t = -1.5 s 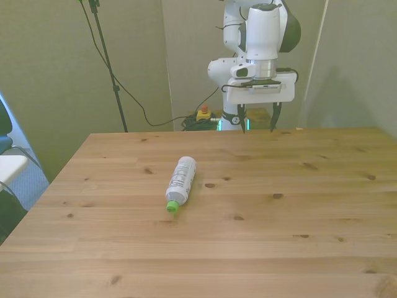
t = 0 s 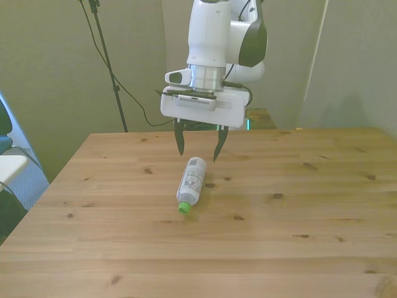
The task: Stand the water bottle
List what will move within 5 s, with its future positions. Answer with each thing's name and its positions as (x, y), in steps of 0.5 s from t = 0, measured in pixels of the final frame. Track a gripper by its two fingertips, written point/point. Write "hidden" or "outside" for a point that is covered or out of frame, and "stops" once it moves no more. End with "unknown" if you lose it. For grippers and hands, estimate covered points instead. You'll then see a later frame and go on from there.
water bottle with green cap: (191, 183) (191, 183) (191, 183) (191, 183) (191, 183) (192, 182) (200, 179) (222, 145) (219, 176) (216, 189) (209, 210)
gripper: (182, 153)/(212, 159) (173, 178)/(202, 187) (173, 199)/(201, 210) (168, 202)/(196, 214) (170, 202)/(193, 212) (174, 204)/(186, 209) (182, 200)/(189, 203) (200, 155)/(207, 158) (192, 173)/(198, 178) (191, 166)/(195, 172) (196, 161)/(200, 168)

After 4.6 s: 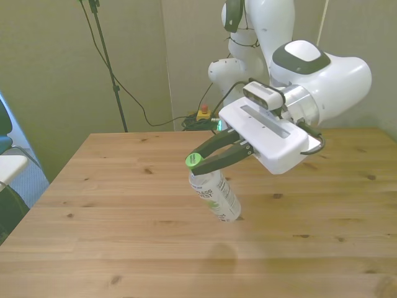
water bottle with green cap: (215, 192) (208, 215) (209, 239) (215, 249) (215, 252) (212, 250) (207, 246) stops
gripper: (194, 160)/(197, 166) (197, 170)/(201, 177) (204, 199)/(208, 208) (211, 213)/(215, 222) (211, 216)/(216, 226) (208, 213)/(216, 231) (203, 206)/(218, 241) (205, 203)/(221, 240) (220, 173)/(242, 205) (221, 124)/(253, 146) (239, 116)/(271, 128)

